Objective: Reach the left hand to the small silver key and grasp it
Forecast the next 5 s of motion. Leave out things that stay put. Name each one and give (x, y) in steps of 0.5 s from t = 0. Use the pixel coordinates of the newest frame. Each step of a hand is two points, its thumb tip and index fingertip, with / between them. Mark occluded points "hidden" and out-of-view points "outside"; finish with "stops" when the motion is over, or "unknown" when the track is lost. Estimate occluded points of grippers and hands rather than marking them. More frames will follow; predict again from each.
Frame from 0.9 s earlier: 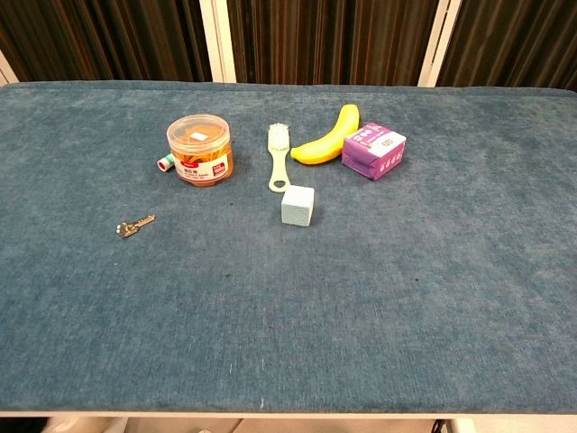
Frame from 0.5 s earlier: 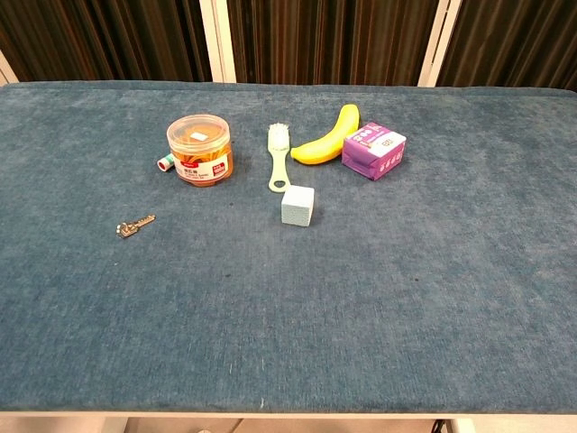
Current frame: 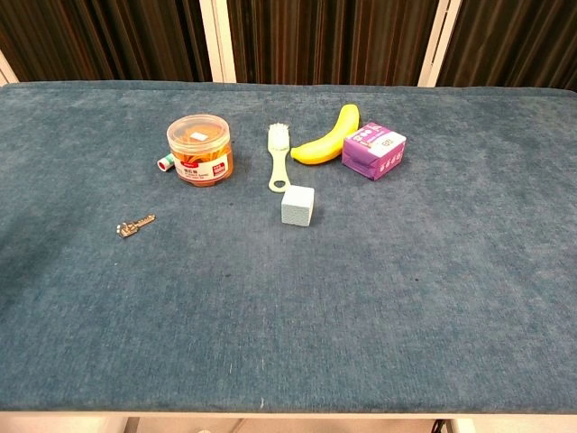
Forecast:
small silver key: (134, 226) (134, 226) (134, 226) (134, 226) (133, 226) (134, 227) (132, 229) (128, 231) (127, 223) (125, 167) (112, 42)
left robot hand: outside (61, 234)/(96, 186) (99, 234)/(120, 208) (111, 238)/(127, 220) (110, 238)/(124, 222) (113, 239)/(126, 223) (119, 237)/(125, 227) (116, 235)/(118, 228) (115, 221)/(117, 215) (114, 152)/(116, 145) (98, 18)/(99, 8)

